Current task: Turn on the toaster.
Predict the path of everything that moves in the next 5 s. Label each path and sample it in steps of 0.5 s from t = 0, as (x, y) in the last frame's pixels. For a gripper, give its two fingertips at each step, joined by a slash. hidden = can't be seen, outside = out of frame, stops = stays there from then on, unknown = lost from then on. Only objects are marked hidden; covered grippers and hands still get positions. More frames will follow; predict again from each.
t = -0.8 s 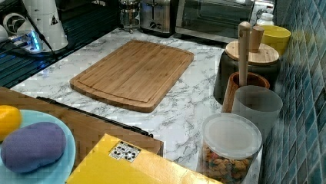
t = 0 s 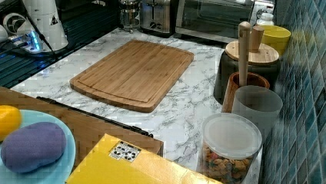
toaster lever: (152, 5) (152, 5) (152, 5) (152, 5) (152, 5) (152, 5) (152, 5) (152, 5) (152, 7) (152, 10) (152, 14)
robot gripper: outside outside outside outside outside outside outside (150, 2)/(153, 2) (150, 4)/(153, 5) (150, 8)/(153, 9) (150, 12)/(153, 13)

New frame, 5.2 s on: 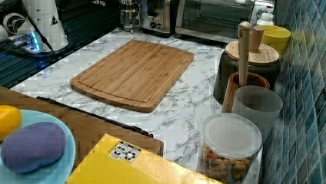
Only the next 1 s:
robot gripper: (150, 14)/(153, 15) (150, 10)/(153, 10) (150, 5)/(153, 6)

